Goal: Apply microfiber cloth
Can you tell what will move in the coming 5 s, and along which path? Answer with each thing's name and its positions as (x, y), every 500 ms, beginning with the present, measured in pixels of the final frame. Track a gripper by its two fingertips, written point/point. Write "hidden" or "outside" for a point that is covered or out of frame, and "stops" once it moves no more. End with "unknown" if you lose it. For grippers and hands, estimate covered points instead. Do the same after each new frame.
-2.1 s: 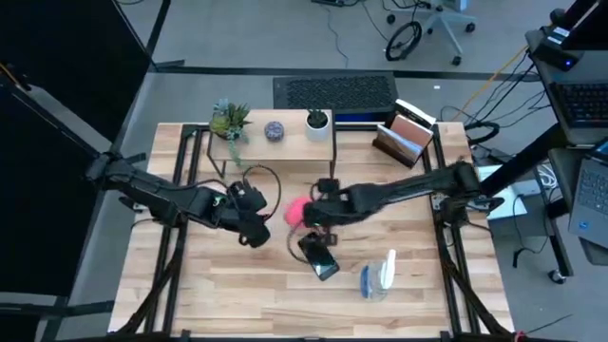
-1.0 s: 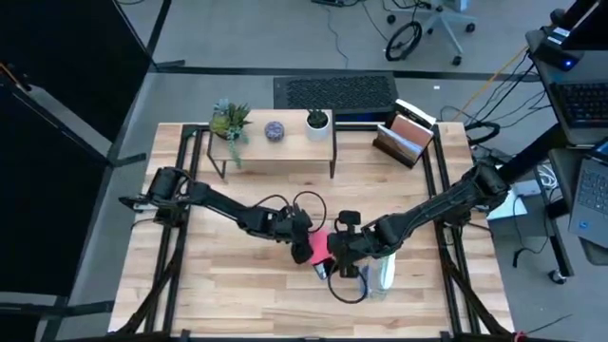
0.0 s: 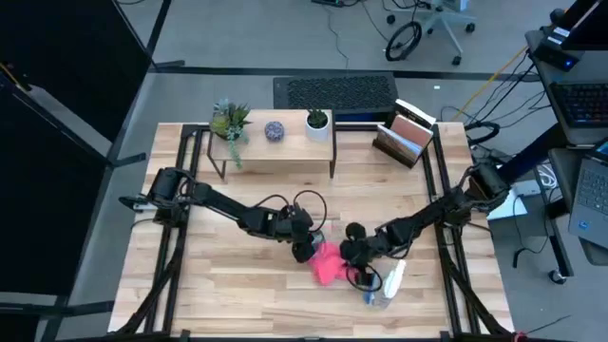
pink microfiber cloth: (329, 263) (320, 260) (312, 259) (311, 266) (315, 272) (324, 272) (317, 273) (306, 269) (309, 276) (314, 268) (330, 282)
black smartphone: (321, 256) (320, 255) (319, 257) (319, 266) (321, 271) (322, 263) (320, 264) (321, 266) (326, 274) (325, 268) (327, 265)
clear spray bottle: (384, 285) (387, 289) (389, 291) (389, 291) (389, 291) (390, 291) (391, 292) stops
right gripper: (344, 265)/(342, 260) (331, 257)/(329, 253) (322, 255)/(320, 250) (322, 263)/(319, 258) (326, 266)/(323, 262) (336, 264)/(334, 260) (330, 269)/(328, 264) (319, 264)/(317, 260) (323, 271)/(320, 266) (329, 261)/(327, 256) (345, 276)/(343, 271)

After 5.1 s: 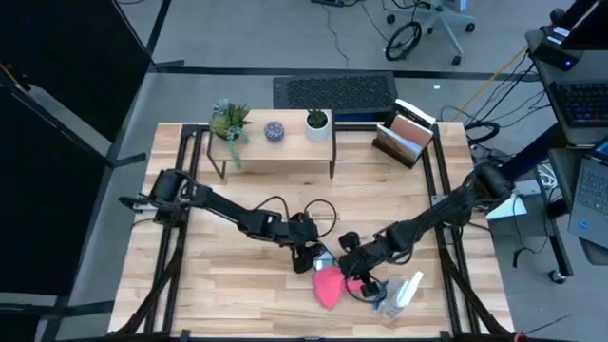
pink microfiber cloth: (333, 286) (336, 267) (329, 246) (325, 242) (323, 248) (324, 249) (332, 250) (341, 242) (325, 244) (350, 242) (349, 243)
black smartphone: (328, 265) (332, 260) (329, 253) stops
right gripper: (349, 280)/(347, 276) (347, 262)/(346, 257) (338, 239)/(337, 234) (335, 237)/(334, 232) (332, 248)/(331, 243) (332, 250)/(331, 245) (341, 250)/(340, 245) (351, 240)/(350, 236) (335, 246)/(335, 241) (359, 245)/(358, 240) (358, 247)/(358, 242)

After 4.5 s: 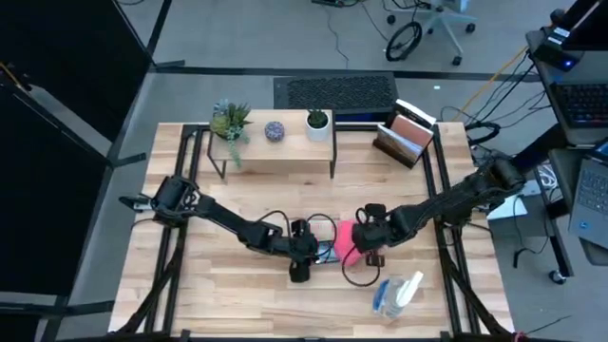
pink microfiber cloth: (350, 242) (349, 243) (349, 244) (338, 247) (330, 249) (337, 247) (344, 245) (347, 243) (346, 244) (344, 244) (343, 251)
black smartphone: (328, 252) (328, 252) (328, 252) (328, 252) (330, 251) (336, 251) (341, 250) (343, 250) (337, 251) (331, 251) (325, 252)
right gripper: (359, 245)/(358, 240) (358, 247)/(358, 242) (358, 248)/(357, 244) (348, 250)/(348, 245) (342, 250)/(342, 246) (348, 249)/(348, 244) (354, 248)/(354, 243) (358, 248)/(357, 243) (356, 250)/(355, 245) (355, 252)/(354, 248) (353, 259)/(352, 255)

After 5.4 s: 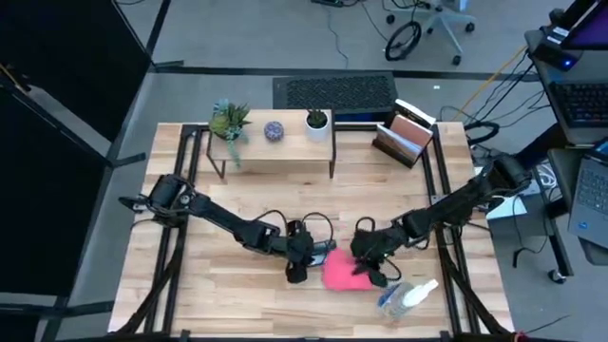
pink microfiber cloth: (345, 271) (313, 259) (316, 258) (317, 256) (317, 253) (314, 253) (314, 254) (320, 254) (321, 254) (323, 253) (338, 251)
right gripper: (355, 274)/(353, 270) (324, 256)/(323, 252) (324, 254)/(323, 249) (325, 251)/(324, 247) (327, 250)/(326, 246) (324, 249)/(323, 245) (323, 249)/(322, 244) (329, 250)/(328, 245) (331, 251)/(330, 246) (334, 253)/(333, 248) (348, 250)/(347, 246)

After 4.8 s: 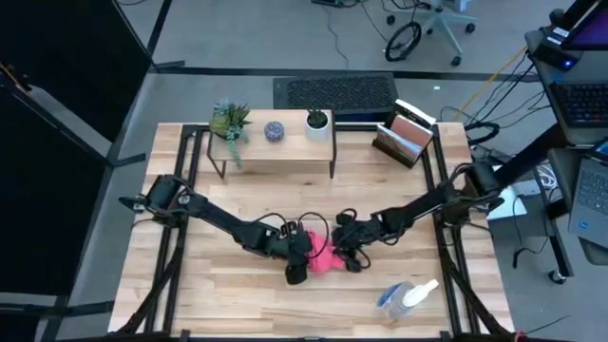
pink microfiber cloth: (324, 253) (346, 255) (343, 263) (339, 266) (343, 269) (347, 273) (348, 279) (348, 285) (333, 269) (336, 294) (335, 262)
black smartphone: (314, 255) (316, 255) (316, 255) (319, 256) (325, 257) (330, 257) (332, 259) stops
left gripper: (302, 260)/(304, 253) (303, 261)/(305, 253) (304, 260)/(305, 252) (308, 258)/(309, 251) (314, 258)/(316, 251) (320, 258)/(322, 252) stops
right gripper: (335, 254)/(334, 249) (357, 254)/(356, 249) (356, 262)/(355, 258) (352, 264)/(351, 259) (356, 264)/(354, 259) (360, 263)/(357, 259) (361, 270)/(358, 266) (361, 277)/(359, 272) (341, 258)/(339, 255) (350, 285)/(347, 281) (350, 257)/(348, 253)

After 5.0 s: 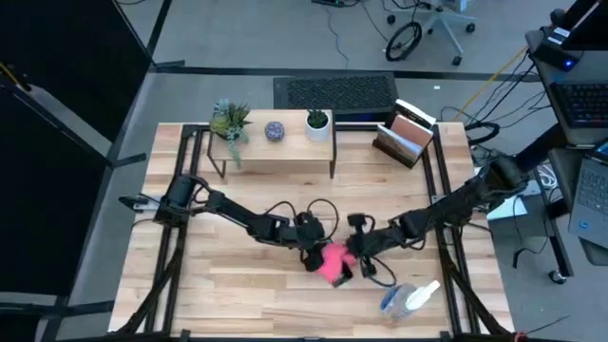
pink microfiber cloth: (335, 262) (343, 278) (342, 282) (335, 276) (328, 270) (332, 289) (350, 273) (359, 241) (362, 228) (361, 230) (358, 233)
left gripper: (320, 259)/(323, 253) (320, 259)/(323, 253) (320, 259)/(323, 253) (320, 259)/(323, 253) (320, 259)/(323, 253) (320, 259)/(323, 253) (320, 259)/(323, 253) (319, 259)/(322, 253) (311, 257)/(313, 250) (309, 261)/(311, 254) (310, 266)/(312, 260)
right gripper: (350, 257)/(348, 253) (358, 272)/(356, 268) (356, 275)/(354, 270) (348, 268)/(346, 263) (340, 262)/(339, 257) (345, 279)/(343, 275) (361, 265)/(360, 260) (369, 236)/(368, 232) (372, 228)/(371, 223) (373, 231)/(372, 224) (373, 237)/(371, 227)

